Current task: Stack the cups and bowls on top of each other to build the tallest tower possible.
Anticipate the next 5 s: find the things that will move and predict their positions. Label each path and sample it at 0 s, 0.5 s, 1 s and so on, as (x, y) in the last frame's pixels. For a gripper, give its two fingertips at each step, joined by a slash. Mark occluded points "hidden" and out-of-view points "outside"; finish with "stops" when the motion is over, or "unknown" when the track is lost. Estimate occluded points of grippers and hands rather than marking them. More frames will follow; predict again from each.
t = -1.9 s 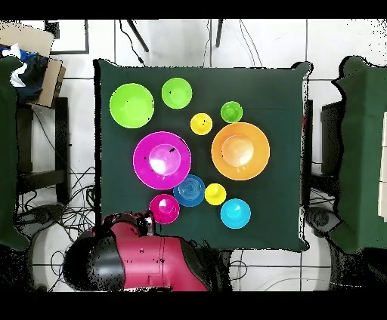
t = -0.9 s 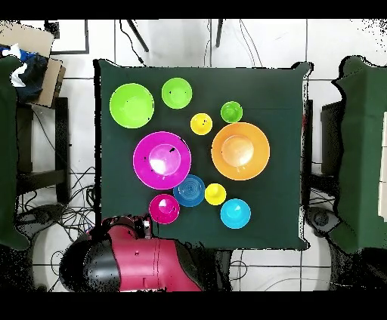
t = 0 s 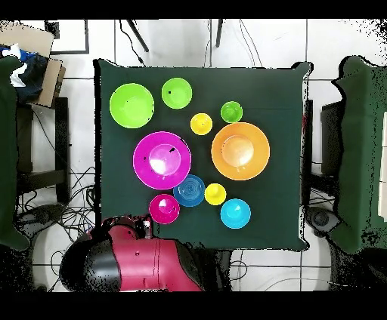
gripper: (133, 214)/(147, 213) (133, 212)/(148, 211) (135, 206)/(149, 206) (140, 200)/(154, 200) (141, 196)/(155, 196) (145, 194)/(158, 194) (147, 186)/(161, 186) (151, 175)/(164, 176) (156, 163)/(169, 164) (157, 151)/(170, 153) (159, 137)/(172, 139)

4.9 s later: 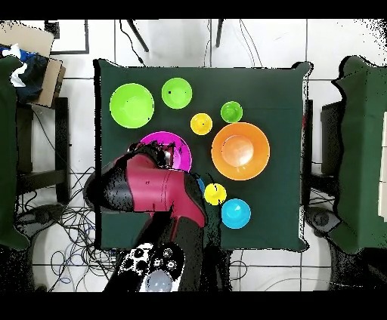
gripper: (159, 140)/(172, 141) (159, 128)/(173, 129) (161, 119)/(175, 120) (173, 111)/(187, 113) (189, 108)/(203, 111) (198, 105)/(212, 109) (199, 95)/(213, 98) (198, 79)/(213, 82) (198, 73)/(213, 76) (199, 66)/(214, 68) (195, 56)/(209, 58)

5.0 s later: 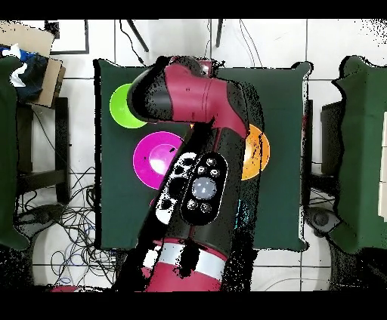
gripper: (195, 56)/(209, 58) (185, 64)/(199, 67) (182, 64)/(196, 67) (183, 64)/(197, 67) (183, 57)/(197, 60) (184, 51)/(198, 53) (185, 52)/(199, 55) (187, 59)/(201, 62) (191, 70)/(204, 73) (195, 75)/(208, 78) (199, 75)/(213, 78)

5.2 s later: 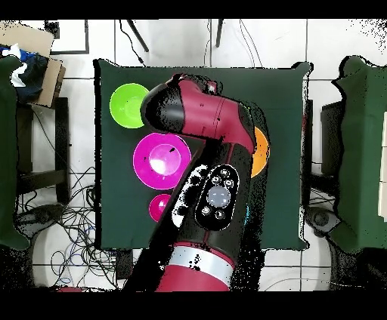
gripper: (199, 76)/(212, 79) (198, 76)/(211, 80) (197, 74)/(210, 78) (196, 70)/(210, 74) (195, 73)/(208, 77) (191, 78)/(203, 82) (185, 79)/(197, 82) (185, 78)/(197, 82) (186, 96)/(199, 101) (182, 110)/(195, 114) (181, 112)/(194, 116)

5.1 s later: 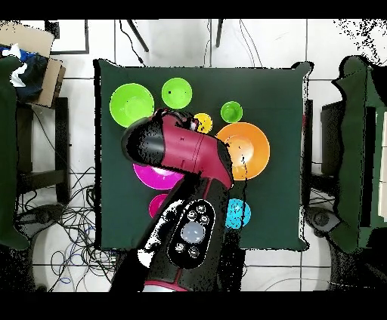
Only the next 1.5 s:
gripper: (181, 112)/(194, 117) (187, 119)/(200, 124) (191, 117)/(204, 122) (191, 115)/(204, 120)

